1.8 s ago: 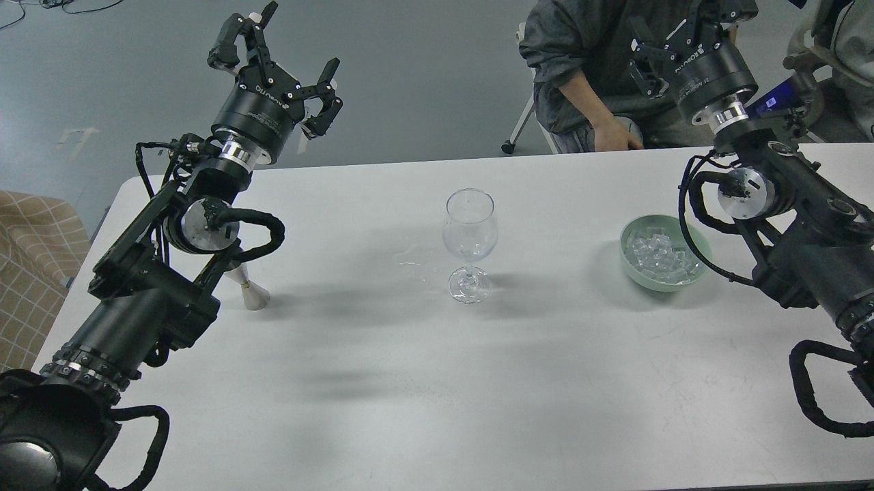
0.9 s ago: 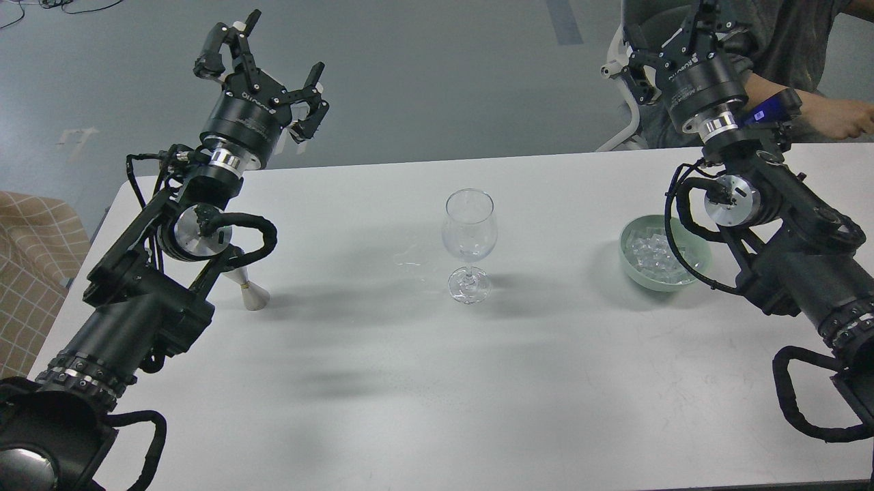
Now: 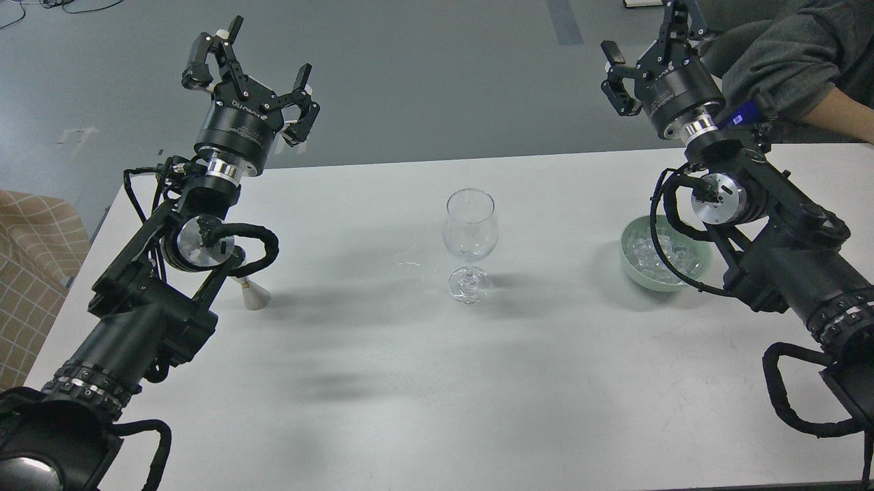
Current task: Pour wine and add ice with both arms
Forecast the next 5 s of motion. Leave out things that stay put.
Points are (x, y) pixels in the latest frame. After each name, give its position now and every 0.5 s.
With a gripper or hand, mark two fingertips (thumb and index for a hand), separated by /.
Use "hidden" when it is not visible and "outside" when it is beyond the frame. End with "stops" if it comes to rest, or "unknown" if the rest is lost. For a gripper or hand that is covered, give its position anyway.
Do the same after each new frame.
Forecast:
robot's left gripper: (239, 22)/(302, 64) (247, 24)/(310, 66) (243, 43)/(307, 82) (234, 44)/(299, 82) (238, 43)/(301, 83) (256, 33)/(314, 81) (256, 30)/(315, 78) (251, 28)/(311, 76) (238, 12)/(303, 60) stops

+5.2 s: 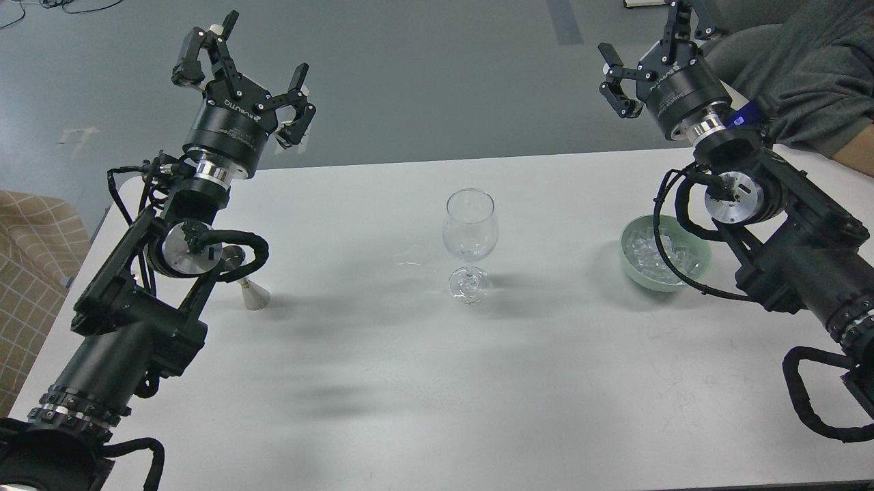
robot's left gripper: (233, 16)/(299, 63) (234, 18)/(300, 64) (233, 19)/(300, 64) (156, 4)/(231, 57) (83, 144)/(162, 183) (153, 257)/(220, 277) (200, 281)/(258, 294) (226, 282)/(281, 293) (232, 270)/(267, 276) (233, 266)/(258, 270) (247, 256)/(247, 256)

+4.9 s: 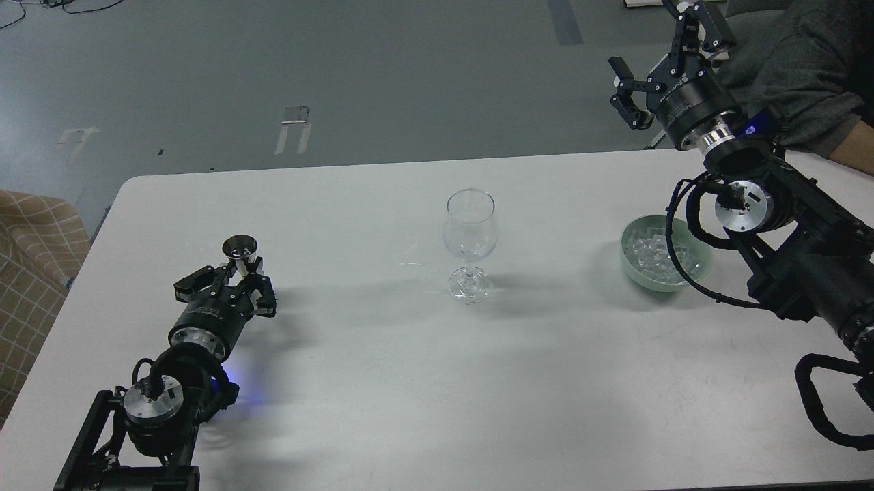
steel jigger: (244, 269) (244, 241) (277, 186) (330, 167) (371, 174) (395, 181) (410, 184) (419, 184) (423, 184) (421, 179) (427, 178)
person's hand: outside outside outside outside outside outside outside outside (866, 87)/(873, 106) (778, 108)/(756, 137) (778, 68)/(761, 94)
robot's left gripper: (247, 257)/(247, 257) (247, 236)/(247, 236) (273, 174)/(273, 174) (336, 165)/(336, 165) (374, 169)/(374, 169) (403, 175)/(403, 175) (419, 178)/(419, 178) (423, 174)/(423, 174) (424, 175)/(424, 175) (421, 168)/(421, 168) (422, 160)/(422, 160)
robot's right gripper: (664, 0)/(616, 58) (665, 0)/(616, 58) (668, 3)/(619, 60) (668, 8)/(620, 64) (670, 16)/(623, 71) (669, 18)/(622, 73) (668, 22)/(621, 76) stops

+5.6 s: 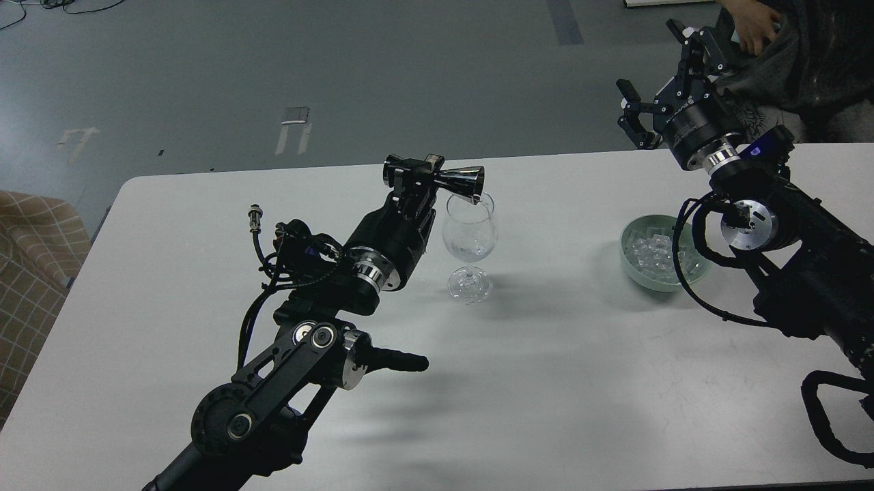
steel jigger: (436, 177) (425, 164) (404, 145) (273, 185) (251, 240) (256, 271) stops
person's hand: (781, 18)/(772, 42) (829, 15)/(814, 38) outside (782, 22)/(759, 48) outside outside outside outside outside outside outside
robot's left gripper: (438, 163)/(438, 163) (430, 151)/(430, 151) (402, 134)/(402, 134) (270, 177)/(270, 177) (243, 233)/(262, 240) (240, 248)/(269, 258) (238, 252)/(277, 265) (228, 258)/(285, 276) (204, 287)/(263, 303) (18, 141)/(102, 174) (96, 27)/(167, 78)
robot's right gripper: (670, 27)/(623, 81) (670, 30)/(623, 84) (670, 30)/(623, 84) (668, 35)/(621, 88) (667, 34)/(621, 88) (669, 35)/(622, 89) (668, 35)/(622, 89) (668, 35)/(622, 89) (671, 36)/(625, 90) (680, 22)/(633, 78) (697, 49)/(701, 92)

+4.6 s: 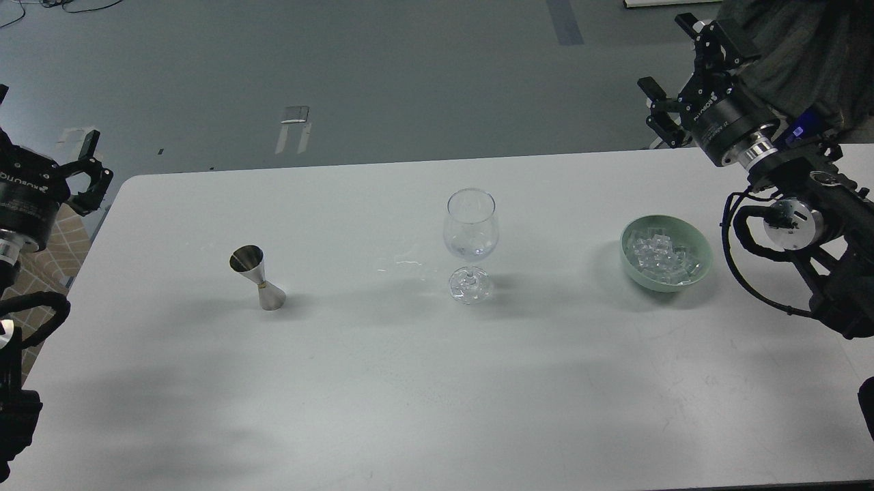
clear ice cube: (650, 248) (650, 248) (650, 248) (650, 248) (650, 248) (650, 248) (654, 244) (646, 212) (589, 135) (525, 110) (506, 142)
robot's left gripper: (1, 100)/(87, 139) (119, 30)/(187, 79) (138, 38)/(204, 87) (144, 41)/(209, 89) (147, 42)/(212, 90) (148, 40)/(213, 89) (147, 36)/(213, 85) (148, 38)/(214, 87) (152, 35)/(218, 84) (154, 33)/(220, 82) (163, 35)/(229, 84)
robot's right gripper: (680, 20)/(641, 79) (694, 92)/(717, 117) (684, 214)/(728, 209) (656, 238)/(682, 236) (650, 239)/(675, 237) (646, 240)/(661, 238) (652, 240)/(654, 240) (687, 188)/(687, 188) (643, 80)/(643, 80) (513, 105)/(513, 105) (492, 168)/(492, 168)

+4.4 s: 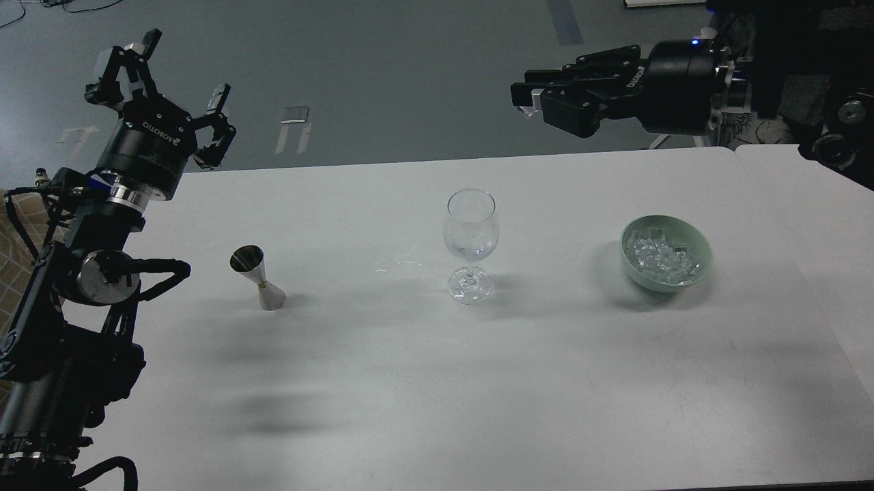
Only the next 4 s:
clear ice cube: (527, 106) (508, 139) (489, 171) (473, 198) (466, 216) (470, 247) stops
robot's left gripper: (154, 33)/(220, 82) (163, 35)/(229, 83) (165, 38)/(230, 86) (165, 44)/(230, 92) (163, 43)/(228, 91) (158, 37)/(223, 86) (167, 19)/(228, 73) outside/(280, 50) (249, 12)/(299, 67)
robot's right gripper: (521, 96)/(521, 96) (494, 165)/(494, 165) (483, 181)/(483, 181) (462, 195)/(471, 186) (460, 199)/(480, 180) outside outside outside/(574, 6) outside/(559, 25)

